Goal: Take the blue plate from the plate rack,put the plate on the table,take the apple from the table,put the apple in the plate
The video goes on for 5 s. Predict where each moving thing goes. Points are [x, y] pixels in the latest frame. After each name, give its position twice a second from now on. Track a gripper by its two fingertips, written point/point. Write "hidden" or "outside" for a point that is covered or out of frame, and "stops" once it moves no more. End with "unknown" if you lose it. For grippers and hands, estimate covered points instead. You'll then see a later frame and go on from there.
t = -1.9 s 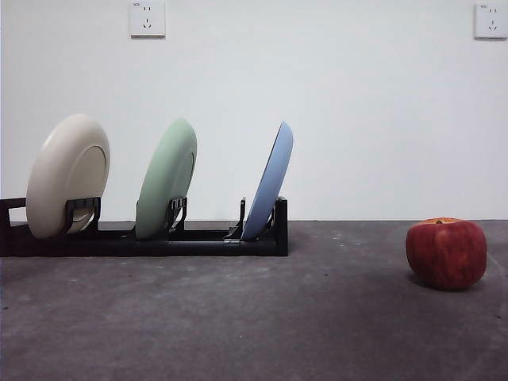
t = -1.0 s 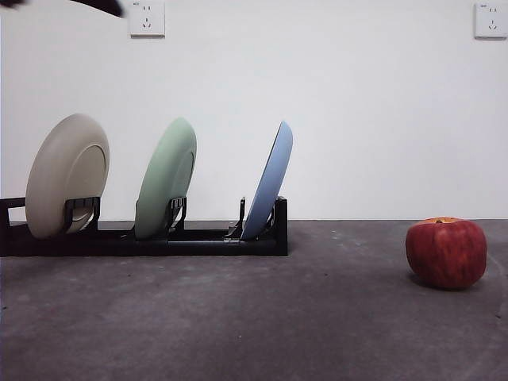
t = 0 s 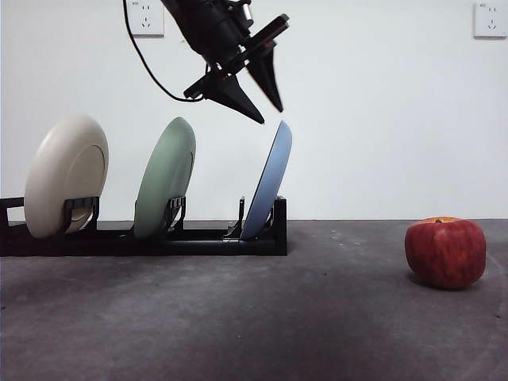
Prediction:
blue plate: [268, 181] [268, 181] [264, 173] [248, 66] [205, 31] [201, 142] [205, 239] [225, 289] [229, 298] stops
left gripper: [264, 123]/[282, 111] [273, 145]/[293, 136] [279, 134]/[291, 131] outside outside outside [246, 230]/[251, 238] [254, 307]/[285, 340] [237, 189]/[306, 195] outside outside
right gripper: outside outside outside outside outside outside outside outside [437, 139]/[506, 163] [403, 173]/[483, 191] [395, 234]/[481, 244]

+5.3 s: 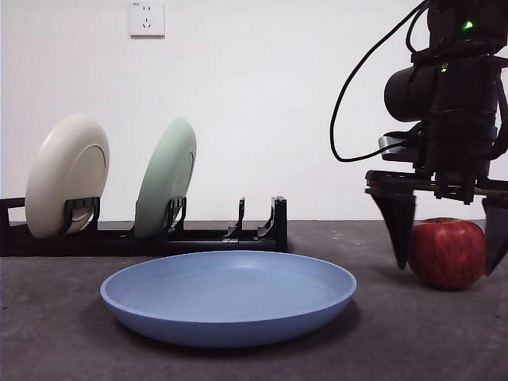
red apple: [446, 253] [421, 194] [254, 194] [236, 260] [236, 261] [232, 262] [226, 261] stops
right gripper: [402, 269]/[488, 275] [378, 211]/[456, 212] [204, 203]/[290, 220] [188, 277]/[272, 287] [188, 280]/[274, 287] [208, 231]/[299, 241] [349, 0]/[406, 17] outside outside outside outside

